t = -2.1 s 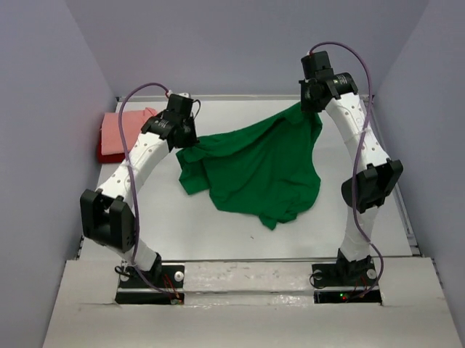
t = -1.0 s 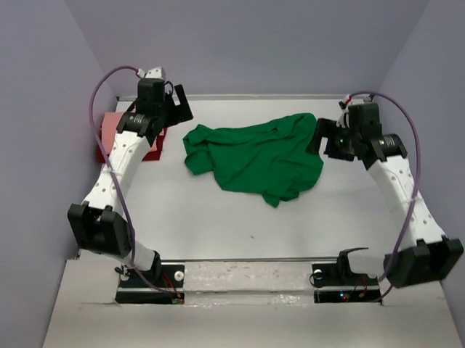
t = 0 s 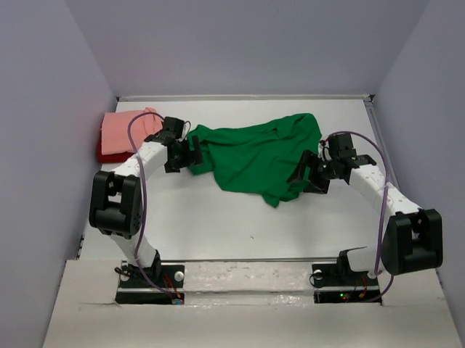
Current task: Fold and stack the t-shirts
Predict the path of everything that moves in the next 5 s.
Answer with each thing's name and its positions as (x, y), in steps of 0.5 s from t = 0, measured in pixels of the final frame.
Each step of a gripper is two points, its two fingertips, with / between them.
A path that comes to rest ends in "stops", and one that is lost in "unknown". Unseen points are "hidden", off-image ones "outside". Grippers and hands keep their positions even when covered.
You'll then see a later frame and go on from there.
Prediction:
green t-shirt: (256, 156) (256, 156) (258, 156) (260, 156) (259, 156) (253, 156) (246, 149) (249, 115) (254, 131) (254, 162) (252, 134)
robot's left gripper: (181, 170)/(202, 165) (191, 175)/(206, 171) (202, 173)/(202, 173) (197, 161)/(197, 161) (196, 162)/(196, 162) (192, 161)/(192, 161) (183, 130)/(183, 130) (163, 70)/(163, 70) (157, 98)/(157, 98) (183, 104)/(183, 104) (180, 97)/(180, 97)
robot's right gripper: (287, 181)/(302, 190) (288, 162)/(303, 171) (288, 187)/(304, 196) (279, 196)/(296, 204) (286, 194)/(289, 195) (289, 172)/(289, 172) (309, 144)/(309, 144) (349, 75)/(349, 75) (371, 109)/(371, 109) (331, 102)/(331, 102) (343, 94)/(343, 94)

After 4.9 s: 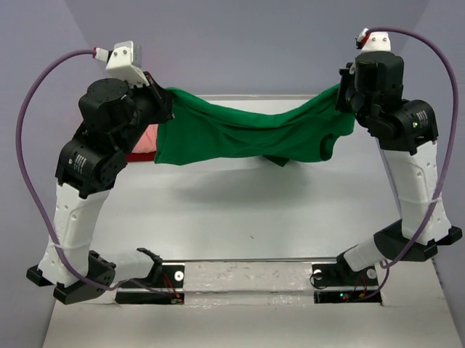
green t-shirt: (251, 130) (253, 149) (256, 181) (258, 167) (259, 161) stops
robot's left gripper: (173, 93)/(173, 93) (151, 126)/(151, 126) (155, 130)/(155, 130) (190, 136)/(190, 136) (191, 126)/(193, 126) (164, 125)/(186, 119) (172, 162)/(193, 156) (178, 189)/(196, 183) (182, 191)/(196, 186) (189, 181)/(191, 180) (184, 183)/(192, 180)
robot's right gripper: (345, 90)/(345, 90) (378, 114)/(378, 114) (366, 117)/(366, 117) (302, 115)/(302, 115) (301, 109)/(311, 109) (306, 117)/(330, 118) (303, 173)/(318, 176) (308, 172)/(322, 175) (310, 166)/(324, 170) (309, 181)/(325, 187) (311, 175)/(328, 181)

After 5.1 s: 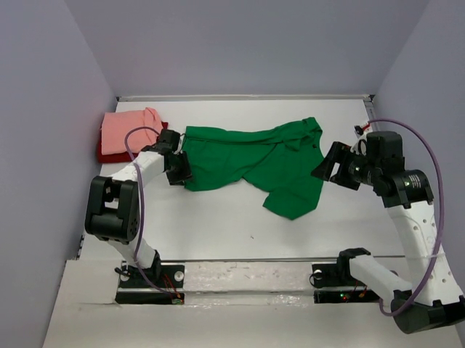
robot's left gripper: (184, 184)/(192, 181) (192, 184)/(192, 184) (187, 165)/(187, 165) (185, 167)/(185, 167) (184, 165)/(184, 165) (186, 165)/(186, 165) (187, 167)/(187, 167) stops
robot's right gripper: (312, 172)/(329, 178) (313, 181)/(327, 187) (301, 206)/(318, 218) (295, 205)/(310, 217) (299, 209)/(299, 209) (292, 193)/(292, 193) (269, 173)/(285, 176) (272, 180)/(289, 183) (285, 186)/(285, 186) (295, 185)/(295, 185) (277, 189)/(277, 189)

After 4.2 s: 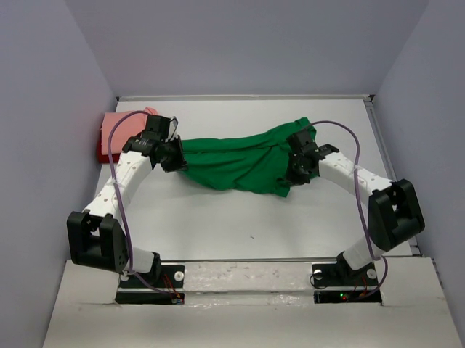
green t-shirt: (251, 159) (251, 159) (251, 159) (251, 160) (251, 160) (251, 160) (251, 161) (251, 160) (242, 157) (224, 160) (237, 171)
robot's left gripper: (188, 168)/(188, 168) (187, 169)/(187, 169) (188, 169)/(188, 169) (189, 169)/(189, 169) (189, 171)/(189, 171) (189, 171)/(189, 171) (189, 171)/(189, 171) (189, 171)/(189, 171) (183, 158)/(183, 158) (157, 127)/(157, 127) (139, 128)/(139, 128)
robot's right gripper: (289, 183)/(289, 183) (292, 194)/(292, 194) (261, 179)/(261, 179) (259, 185)/(268, 185) (268, 178)/(272, 178) (269, 177)/(276, 177) (267, 179)/(276, 178) (273, 181)/(273, 181) (285, 155)/(285, 155) (334, 120)/(334, 120) (387, 117)/(387, 117)

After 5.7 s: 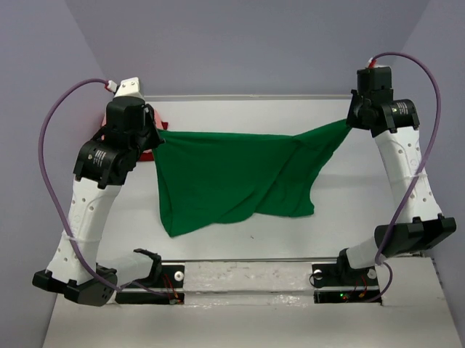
green t-shirt: (240, 173) (250, 147) (246, 147) (248, 148) (246, 151) (269, 142) (230, 173) (239, 164) (243, 152) (241, 152) (254, 158)
robot's left gripper: (155, 131)/(155, 131) (137, 119)/(137, 119) (138, 95)/(138, 95) (140, 101)/(140, 101) (157, 98)/(157, 98) (139, 106)/(139, 106) (140, 124)/(140, 124) (135, 128)/(135, 128) (138, 117)/(138, 117) (140, 110)/(140, 110) (109, 124)/(109, 124)
robot's right gripper: (359, 119)/(359, 119) (379, 86)/(379, 86) (378, 53)/(378, 53) (378, 67)/(378, 67) (337, 87)/(337, 87) (418, 101)/(418, 101) (351, 123)/(351, 123) (374, 116)/(374, 116) (373, 97)/(373, 97) (367, 104)/(367, 104) (421, 133)/(421, 133)

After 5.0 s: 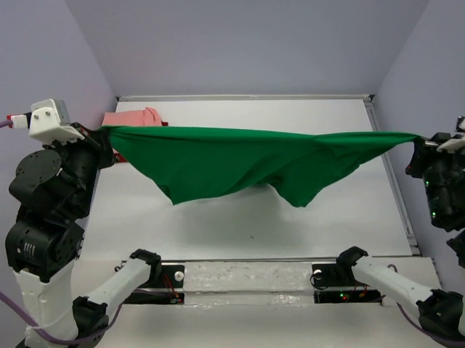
green t-shirt: (254, 158) (243, 156) (240, 154) (236, 164) (239, 167) (245, 146) (240, 119) (256, 119) (269, 144) (269, 175) (245, 164)
robot's left gripper: (109, 124)/(109, 124) (116, 98)/(116, 98) (116, 111)/(116, 111) (116, 118)/(116, 118) (145, 95)/(145, 95) (168, 86)/(168, 86) (178, 52)/(178, 52) (190, 38)/(190, 38) (177, 69)/(177, 69) (159, 109)/(159, 109) (157, 101)/(157, 101)
robot's right gripper: (421, 133)/(421, 133) (397, 94)/(397, 94) (398, 107)/(398, 107) (399, 121)/(399, 121) (361, 100)/(361, 100) (338, 76)/(338, 76) (327, 60)/(327, 60) (348, 27)/(348, 27) (405, 65)/(405, 65) (408, 90)/(408, 90) (329, 77)/(329, 77)

